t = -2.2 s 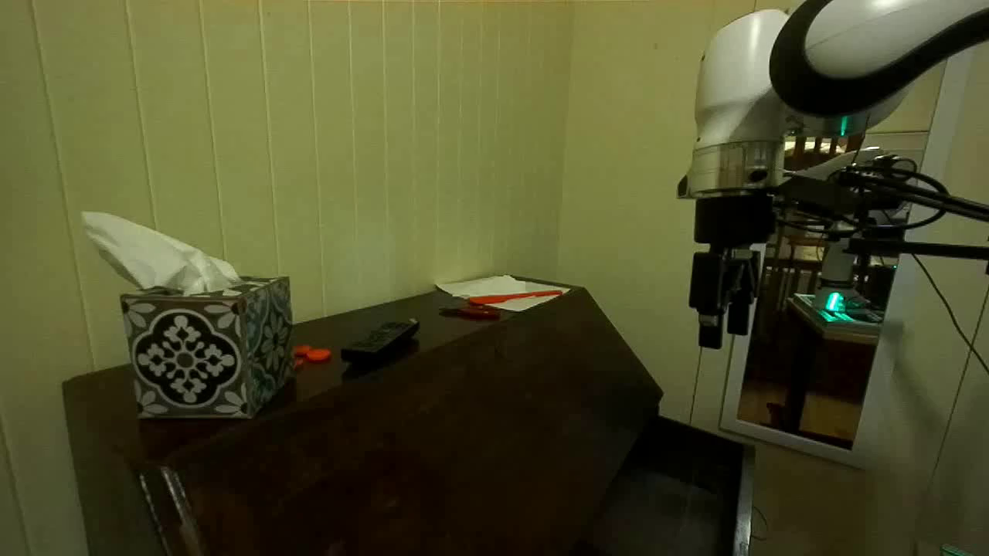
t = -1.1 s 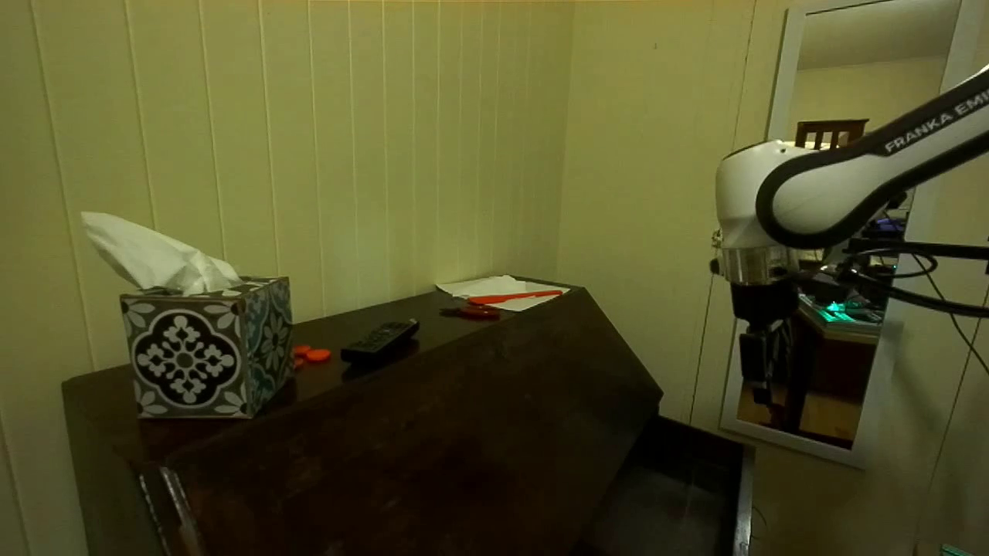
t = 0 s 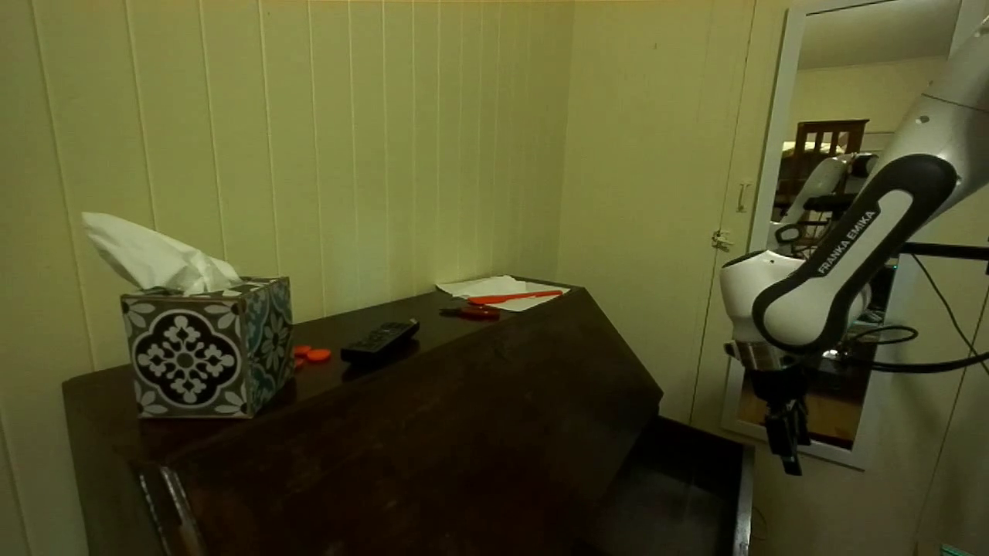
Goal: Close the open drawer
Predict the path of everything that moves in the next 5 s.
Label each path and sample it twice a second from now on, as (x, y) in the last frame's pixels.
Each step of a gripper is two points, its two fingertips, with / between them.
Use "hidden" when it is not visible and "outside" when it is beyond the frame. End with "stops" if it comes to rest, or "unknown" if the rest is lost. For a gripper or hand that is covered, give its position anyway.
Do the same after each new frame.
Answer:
gripper: (803, 443)/(794, 470) (792, 478)/(789, 507) (799, 530)/(798, 543) outside outside outside outside outside outside outside outside

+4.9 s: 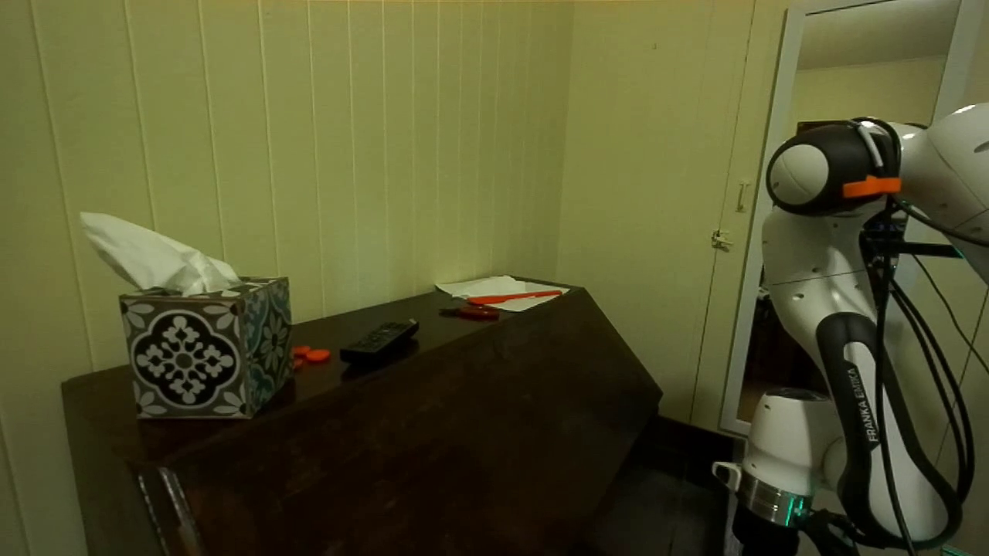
dark wooden drawer: (666, 496) (662, 494) (651, 493) (639, 492) (627, 491) (626, 491) (624, 491) (618, 489) stops
gripper: outside outside outside outside outside outside outside outside (600, 554)/(600, 554) stops

